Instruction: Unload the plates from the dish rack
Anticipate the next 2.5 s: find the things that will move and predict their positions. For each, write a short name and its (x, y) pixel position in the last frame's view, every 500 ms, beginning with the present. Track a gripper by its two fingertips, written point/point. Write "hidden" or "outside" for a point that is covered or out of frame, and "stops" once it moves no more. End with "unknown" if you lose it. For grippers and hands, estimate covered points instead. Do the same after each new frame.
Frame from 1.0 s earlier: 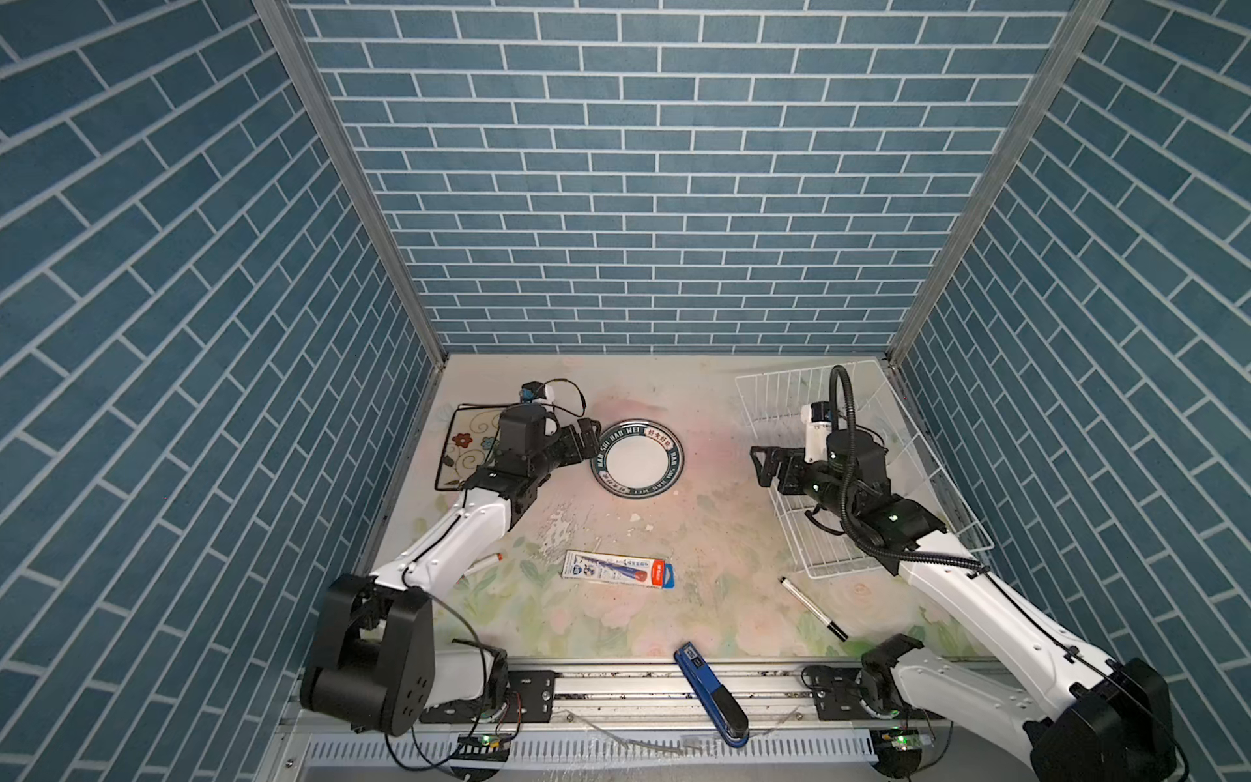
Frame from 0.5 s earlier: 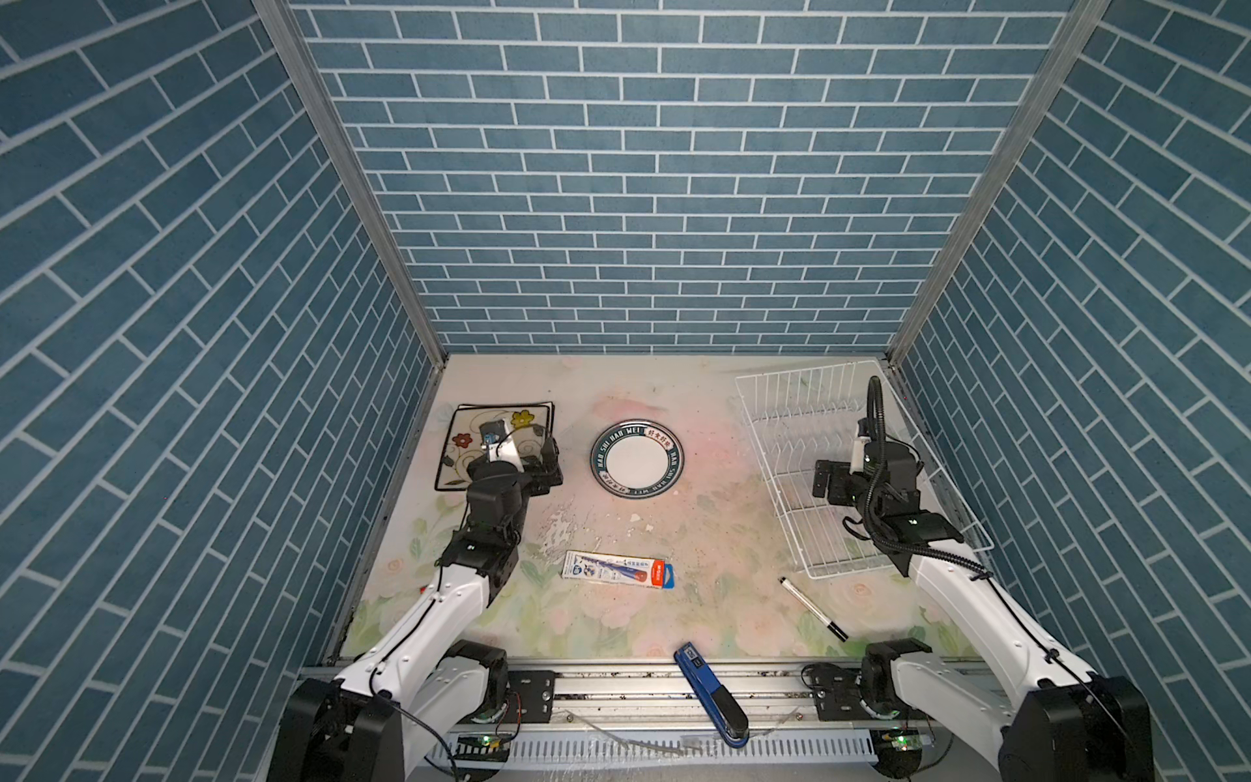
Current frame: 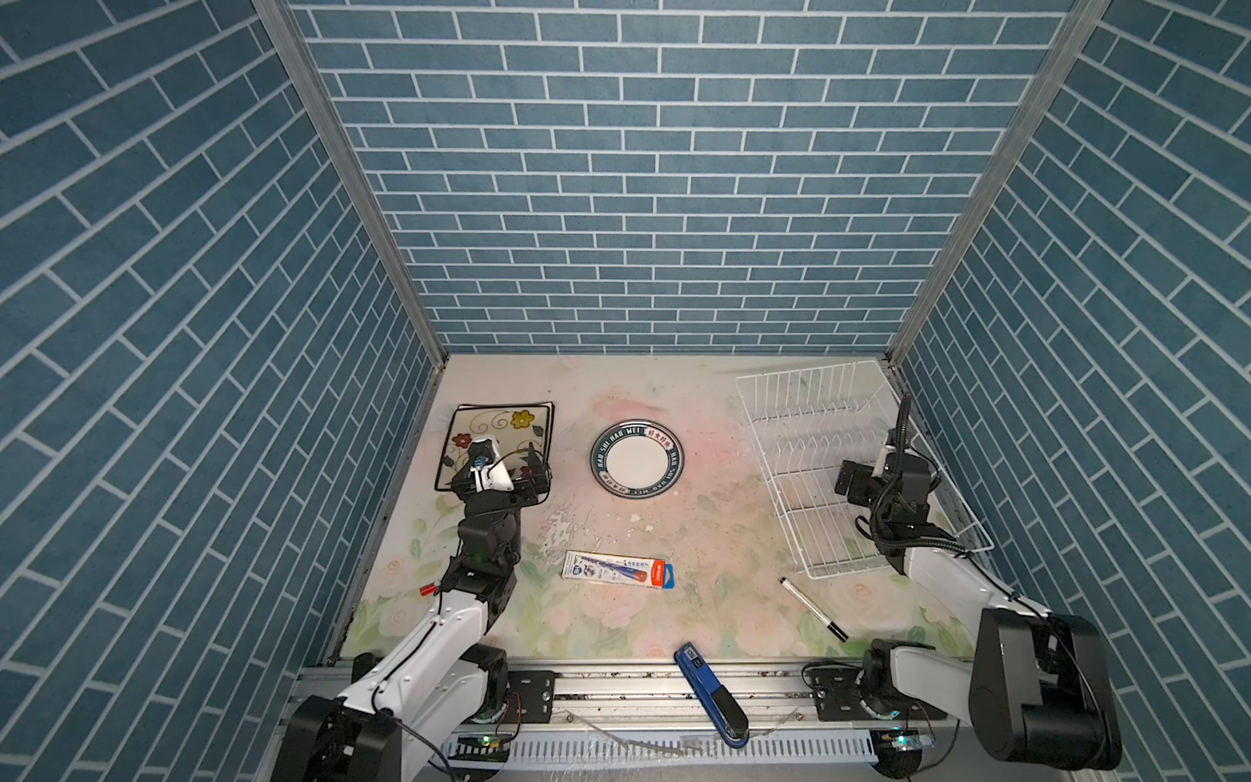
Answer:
robot's left gripper: (477, 456)/(531, 445) (466, 467)/(521, 456) (466, 471)/(520, 460) (469, 471)/(522, 463) (472, 471)/(523, 464) (484, 473)/(534, 471)

